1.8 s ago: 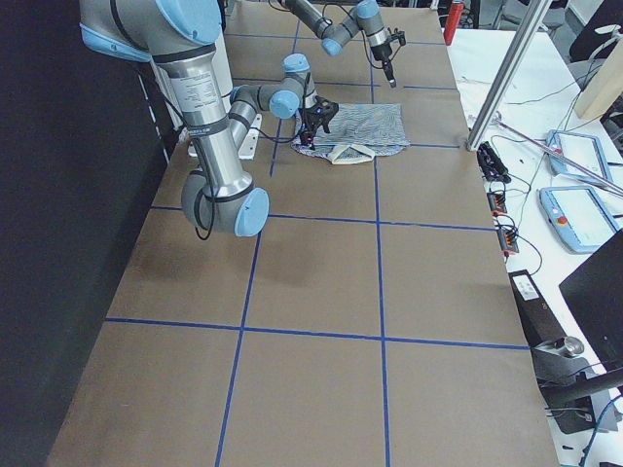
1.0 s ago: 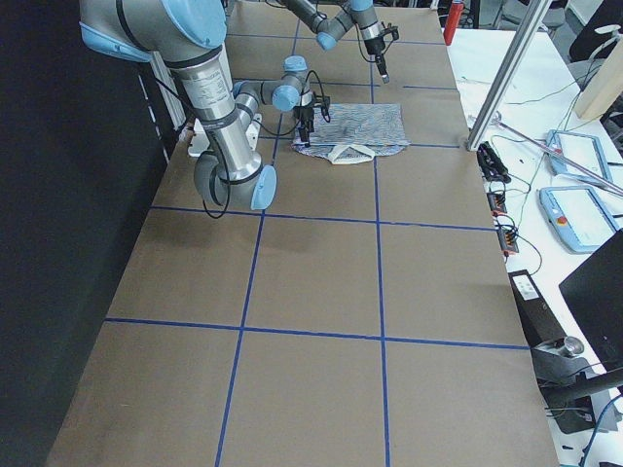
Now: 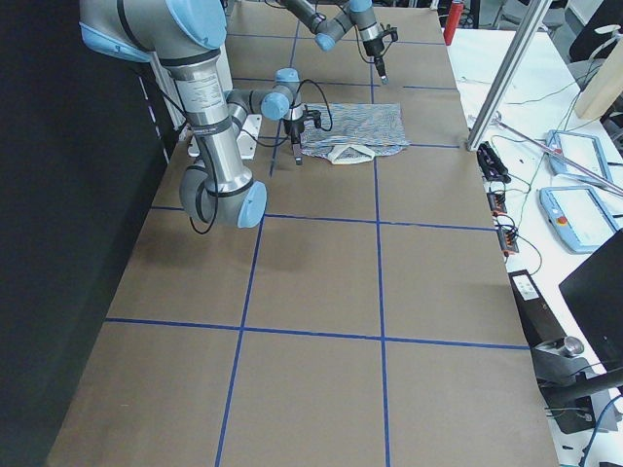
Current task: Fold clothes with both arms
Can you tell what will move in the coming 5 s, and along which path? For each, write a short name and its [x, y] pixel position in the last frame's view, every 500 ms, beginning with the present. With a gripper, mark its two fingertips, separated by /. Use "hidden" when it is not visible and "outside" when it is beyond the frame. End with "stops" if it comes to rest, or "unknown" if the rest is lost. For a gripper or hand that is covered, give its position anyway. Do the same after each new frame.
robot's right gripper: [298, 153]/[300, 165] [303, 148]/[304, 160] [312, 133]/[316, 144] [310, 138]/[316, 149] [311, 148]/[317, 159] [311, 161]/[319, 172] [329, 139]/[336, 150] [336, 134]/[342, 145] [334, 141]/[339, 151] [332, 141]/[336, 151] [329, 145]/[334, 156]

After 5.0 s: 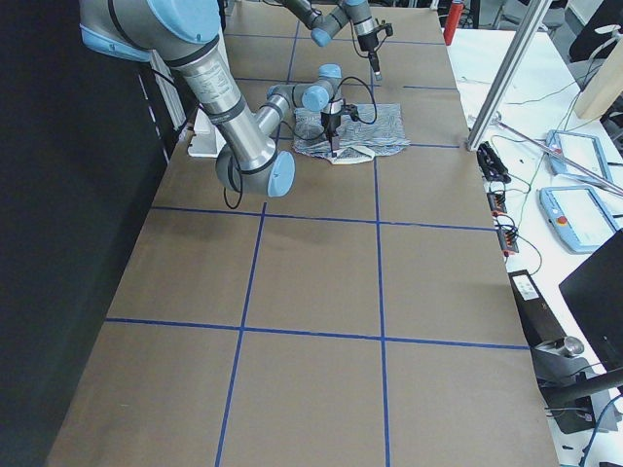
robot's left gripper: [379, 80]/[380, 82] [379, 79]/[380, 82] [379, 78]/[380, 81] [379, 78]/[380, 80] [379, 78]/[379, 80] [379, 78]/[379, 80] [379, 78]/[379, 80] [379, 78]/[379, 80] [379, 78]/[379, 80] [371, 77]/[373, 79] [331, 81]/[334, 82]
robot's right gripper: [329, 146]/[334, 157] [330, 161]/[336, 173] [326, 144]/[327, 158] [317, 138]/[308, 149] [310, 141]/[301, 151] [310, 144]/[300, 153] [309, 146]/[300, 155] [307, 148]/[302, 153] [305, 148]/[304, 149] [304, 145]/[304, 146] [302, 143]/[301, 144]

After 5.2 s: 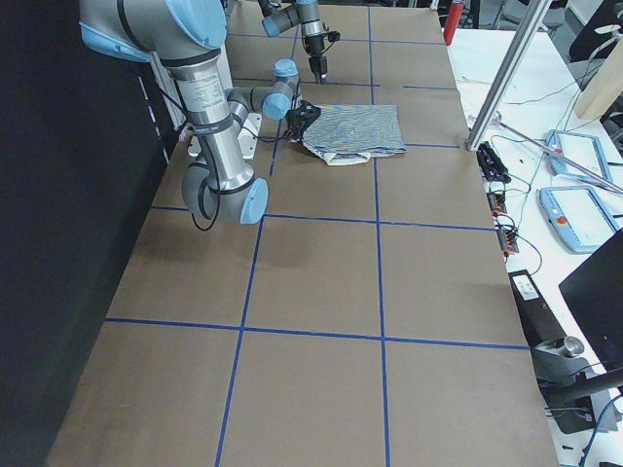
striped shirt with white collar: [349, 131] [349, 131] [349, 131] [349, 131] [349, 131] [349, 131] [352, 132] [357, 132] [363, 132] [367, 131] [368, 131]
robot's left gripper: [319, 87]/[324, 88] [299, 101]/[303, 104] [294, 104]/[297, 108] [292, 106]/[295, 109] [291, 109]/[292, 111] [291, 106]/[291, 106] [296, 86]/[296, 86] [338, 82]/[338, 82] [358, 86]/[358, 86] [383, 94]/[384, 94] [402, 87]/[404, 90]
robot's right gripper: [301, 143]/[300, 144] [300, 143]/[300, 144] [300, 143]/[300, 144] [300, 143]/[300, 144] [300, 143]/[300, 144] [299, 141]/[299, 142] [301, 130]/[300, 131] [346, 128]/[345, 128] [373, 130]/[372, 131] [396, 139]/[390, 143] [421, 135]/[404, 146]

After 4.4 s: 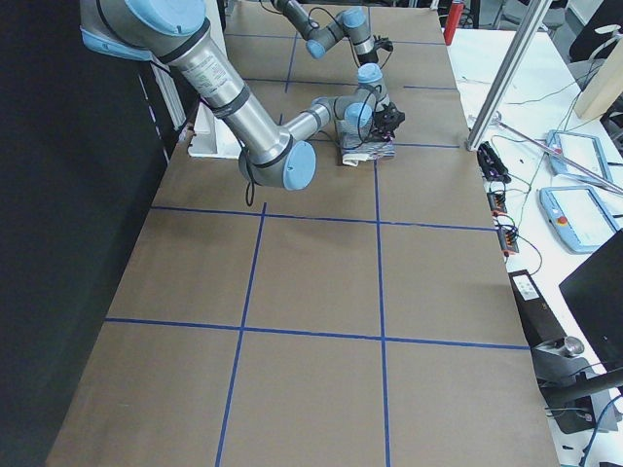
robot's left gripper: [380, 94]/[381, 94] [401, 88]/[403, 90] [400, 75]/[401, 79] [399, 37]/[398, 40] outside/[401, 1] outside outside/[366, 2] outside/[347, 3] outside/[341, 3] stops
robot's right gripper: [393, 138]/[389, 141] [419, 136]/[403, 146] [419, 157]/[403, 173] [422, 213]/[415, 236] [412, 266]/[417, 297] [399, 273]/[407, 304] [383, 278]/[390, 309] [366, 282]/[371, 314] [360, 282]/[365, 313] [356, 279]/[360, 311] [353, 278]/[357, 310]

